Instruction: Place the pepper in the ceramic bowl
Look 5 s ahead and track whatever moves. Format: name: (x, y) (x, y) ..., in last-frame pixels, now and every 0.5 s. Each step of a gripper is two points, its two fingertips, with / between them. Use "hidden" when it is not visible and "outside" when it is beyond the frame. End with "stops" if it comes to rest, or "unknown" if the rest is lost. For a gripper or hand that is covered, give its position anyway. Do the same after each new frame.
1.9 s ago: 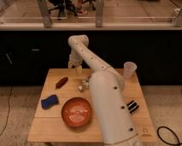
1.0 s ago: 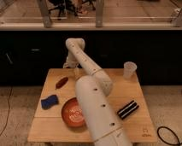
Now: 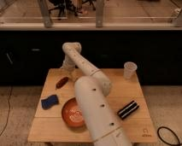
dark red pepper: (62, 83) (62, 83) (62, 83) (62, 83) (62, 83) (62, 83) (62, 83) (61, 82) (61, 82) (58, 85) (55, 84)
robot's right gripper: (73, 81)/(60, 73) (73, 82)/(59, 75) (73, 82)/(59, 73) (72, 82)/(59, 74) (71, 83)/(58, 76) (68, 83)/(61, 78) (65, 80)/(65, 80) (66, 79)/(65, 79) (65, 79)/(64, 79) (62, 81)/(61, 81) (59, 81)/(58, 80)

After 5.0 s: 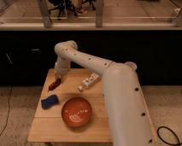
dark red pepper: (55, 84) (58, 87) (61, 89) (65, 92) (69, 95) (71, 99) (73, 100) (76, 100) (77, 101) (77, 103) (77, 104)
robot's right gripper: (59, 81)/(58, 80) (60, 81)/(59, 80) (63, 84)/(62, 83) (69, 87)/(68, 87) (73, 91)/(72, 91) (76, 94)/(75, 94) (77, 96)/(76, 95) (79, 95)/(78, 94) (81, 98)/(80, 97) (80, 100)/(79, 99) (83, 101)/(75, 99)

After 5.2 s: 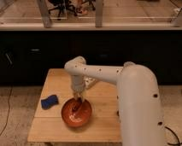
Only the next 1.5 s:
dark red pepper: (77, 105) (78, 108) (80, 110) (81, 113)
robot's right gripper: (85, 101)/(73, 99) (88, 102)/(71, 98) (88, 101)/(71, 97) (88, 98)/(71, 92)

